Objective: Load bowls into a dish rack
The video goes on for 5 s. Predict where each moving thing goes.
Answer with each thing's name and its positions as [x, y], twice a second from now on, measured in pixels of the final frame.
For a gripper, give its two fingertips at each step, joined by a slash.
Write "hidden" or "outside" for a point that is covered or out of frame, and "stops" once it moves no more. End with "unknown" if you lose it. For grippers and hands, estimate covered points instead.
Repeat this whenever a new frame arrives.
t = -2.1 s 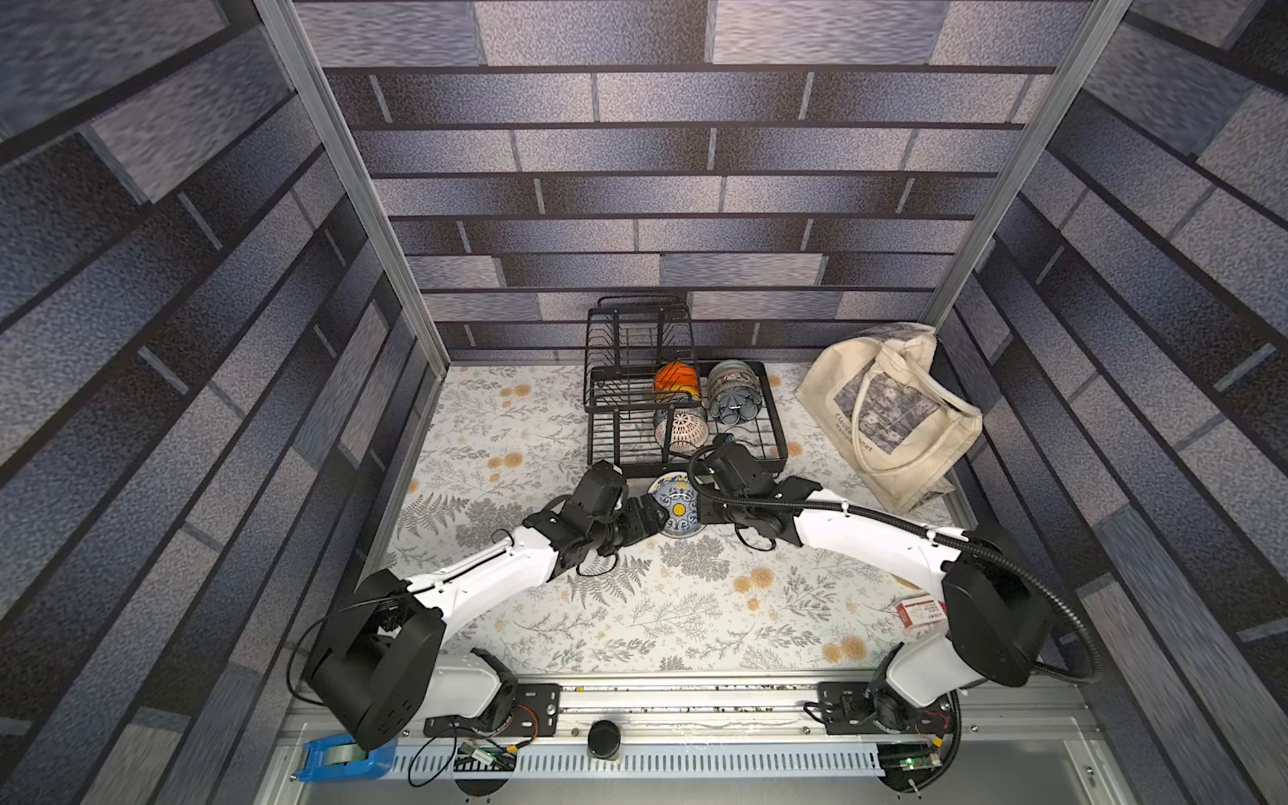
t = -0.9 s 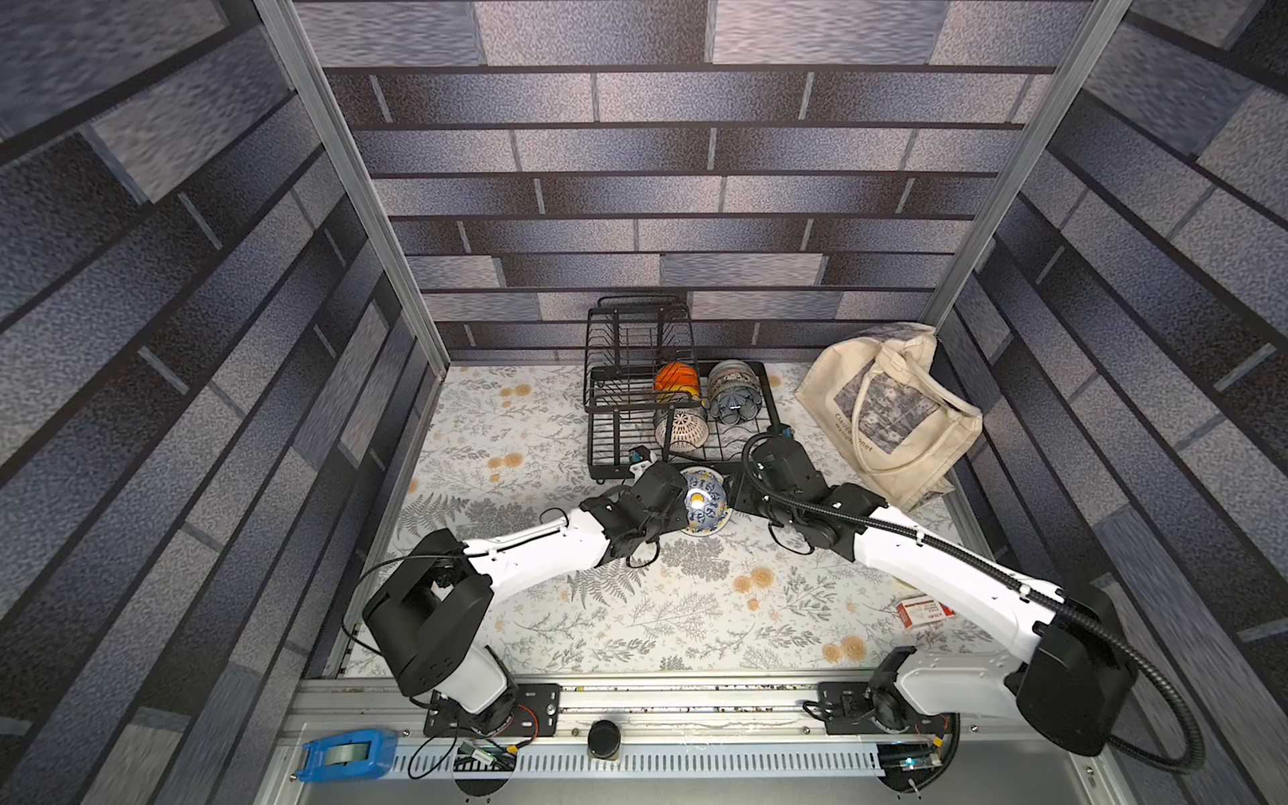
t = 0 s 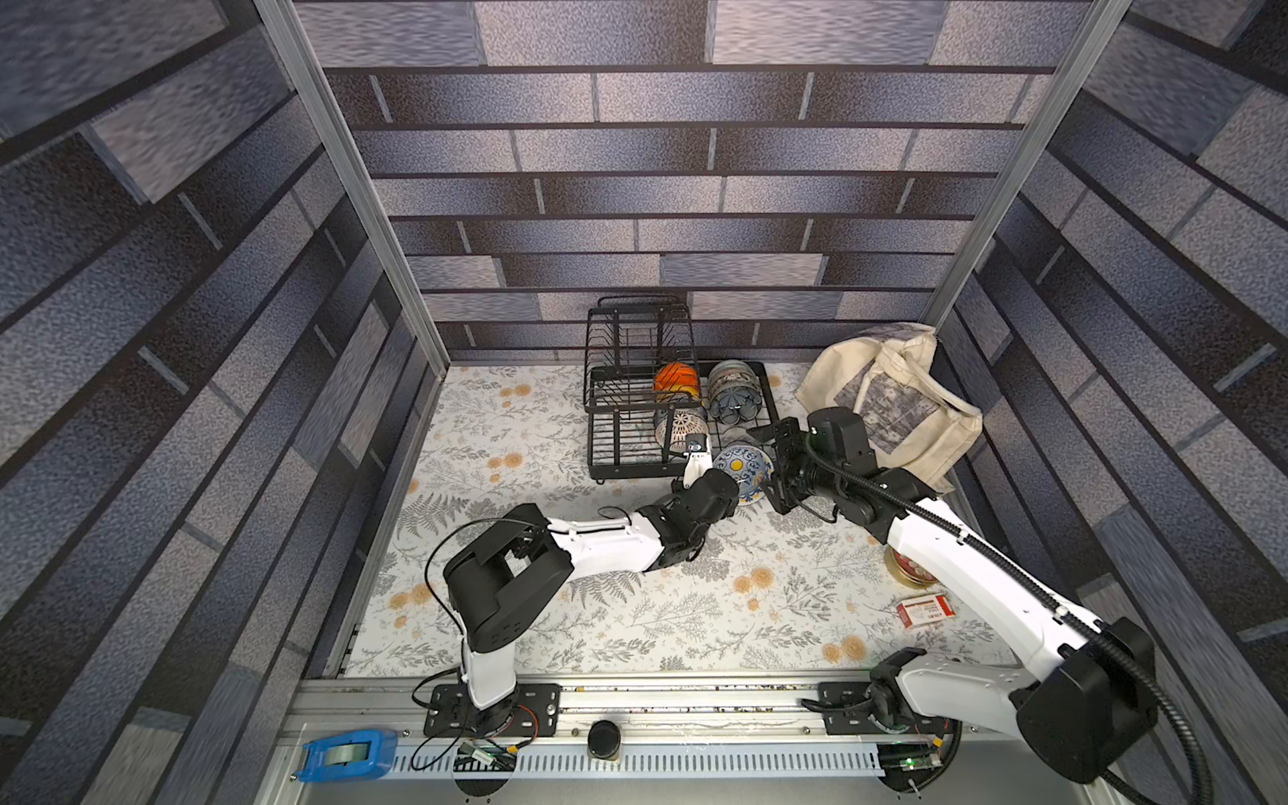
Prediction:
blue and white patterned bowl: [743, 471] [744, 467] [741, 458] [744, 438] [747, 415] [743, 409] stops
robot's left gripper: [714, 472]/[716, 472] [728, 469]/[730, 470] [716, 463]/[732, 465] [687, 454]/[740, 455] [676, 461]/[728, 462] [666, 451]/[717, 450] stops
robot's right gripper: [749, 431]/[760, 482] [752, 428]/[753, 463] [744, 432]/[744, 437] [750, 413]/[750, 417] [744, 398]/[745, 401] [737, 395]/[738, 397] stops

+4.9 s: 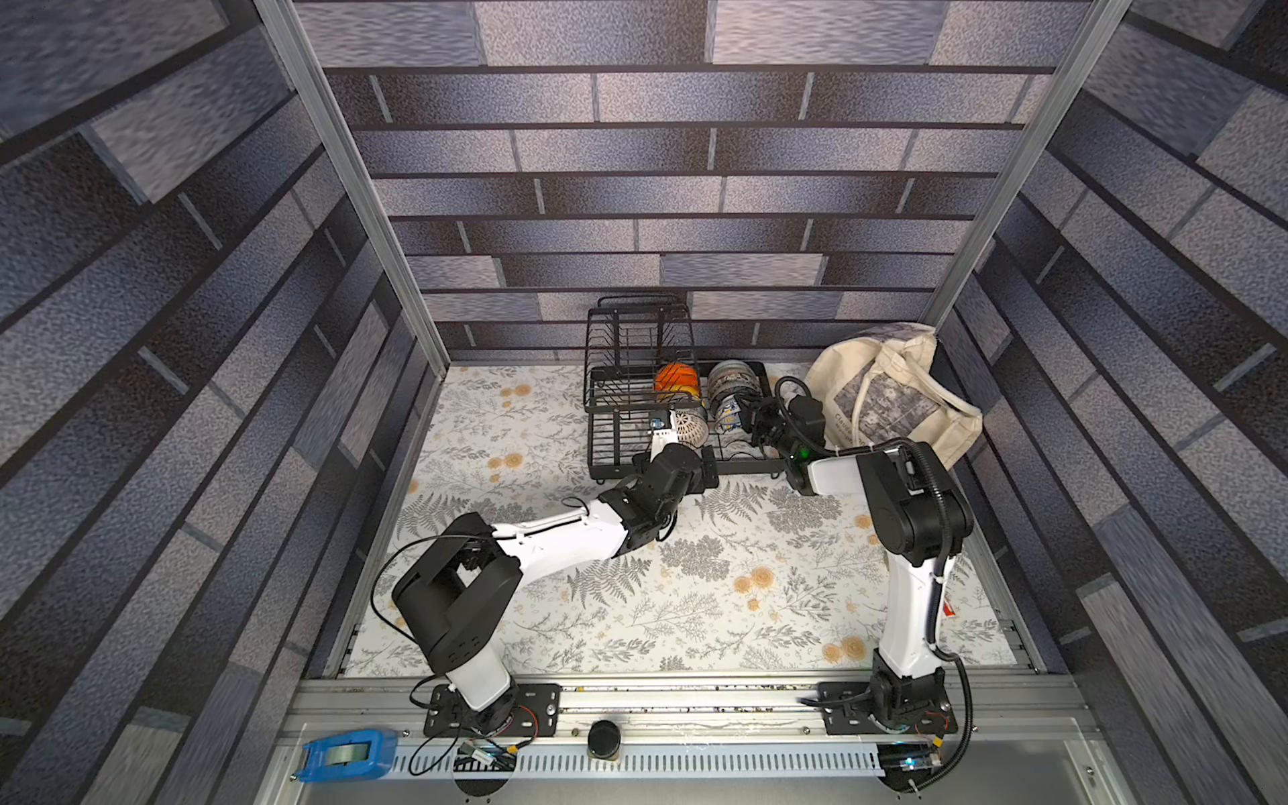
robot's left gripper: [661, 453]/[710, 449] [661, 453]/[710, 449] [661, 452]/[710, 448] [661, 451]/[710, 446] [661, 448]/[710, 444] [663, 450]/[712, 446] [650, 449]/[700, 444] [533, 455]/[585, 440] [427, 514]/[473, 481] [446, 501]/[492, 477] [460, 484]/[509, 467]
robot's right gripper: [734, 396]/[733, 401] [734, 395]/[733, 401] [734, 395]/[733, 401] [734, 394]/[732, 405] [736, 392]/[732, 415] [739, 386]/[732, 423] [747, 379]/[742, 423] [763, 382]/[786, 416] [798, 415]/[843, 436] [833, 434]/[885, 450] [838, 460]/[890, 469]

